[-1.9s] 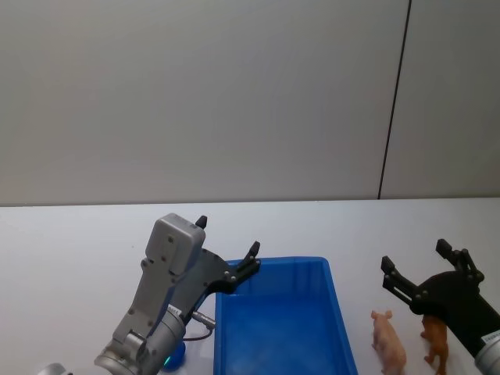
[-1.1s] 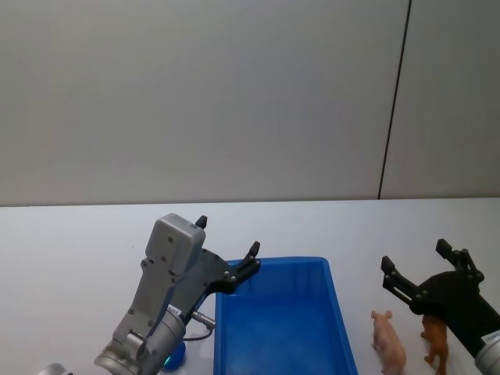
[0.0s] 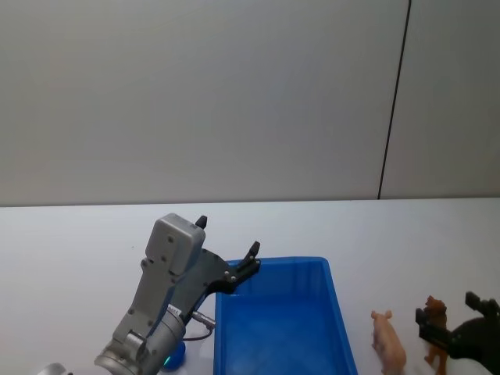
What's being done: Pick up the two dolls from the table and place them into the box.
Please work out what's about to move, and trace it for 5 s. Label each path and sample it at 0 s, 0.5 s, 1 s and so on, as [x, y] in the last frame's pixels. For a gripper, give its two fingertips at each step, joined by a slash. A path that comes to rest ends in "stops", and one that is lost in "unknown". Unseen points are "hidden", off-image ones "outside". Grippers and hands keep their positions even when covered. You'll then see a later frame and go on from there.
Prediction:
brown toy lion: [435, 333] [435, 333] [434, 331] [434, 323] [428, 292] [398, 257] [337, 276] [290, 328] [281, 345] [274, 359] [274, 359]
robot's right gripper: [418, 315]/[465, 299] [418, 340]/[464, 327] [414, 345]/[452, 337] [423, 341]/[440, 338] [428, 311]/[443, 308] [396, 269]/[410, 264] [331, 272]/[344, 265] [275, 301]/[300, 285] [290, 296]/[329, 272] [342, 294]/[384, 274] [361, 323]/[404, 307]

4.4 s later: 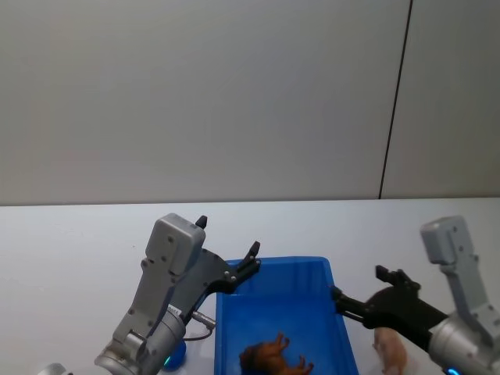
pink toy pig: [388, 344] [388, 343] [388, 343] [388, 341] [388, 328] [380, 290] [336, 259] [306, 318] [301, 333] stops
robot's left gripper: [203, 220]/[253, 245] [203, 220]/[253, 245] [203, 220]/[253, 245] [203, 220]/[253, 245] [203, 220]/[253, 245] [203, 220]/[253, 245] [203, 220]/[253, 245] [203, 220]/[253, 245] [203, 220]/[253, 245] [203, 220]/[253, 245] [184, 224]/[234, 249]
robot's right gripper: [333, 292]/[375, 271] [360, 317]/[403, 300] [363, 347]/[406, 331] [369, 356]/[396, 347] [381, 346]/[397, 341] [373, 303]/[390, 296] [327, 276]/[343, 267] [283, 288]/[310, 272] [308, 285]/[348, 262] [351, 287]/[393, 264] [366, 288]/[408, 265]

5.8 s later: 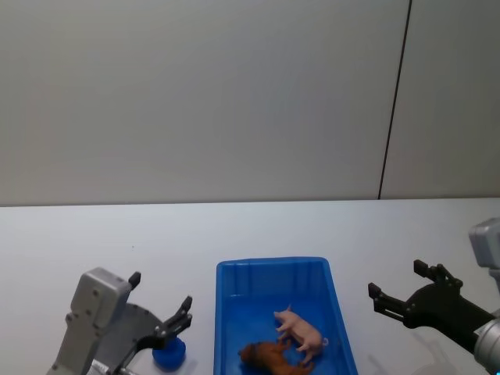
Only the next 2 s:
blue toy duck: [169, 350] [169, 350] [169, 350] [171, 335] [174, 321]
robot's left gripper: [137, 277]/[185, 300] [141, 311]/[186, 333] [146, 333]/[189, 356] [156, 337]/[187, 356] [163, 320]/[184, 333]

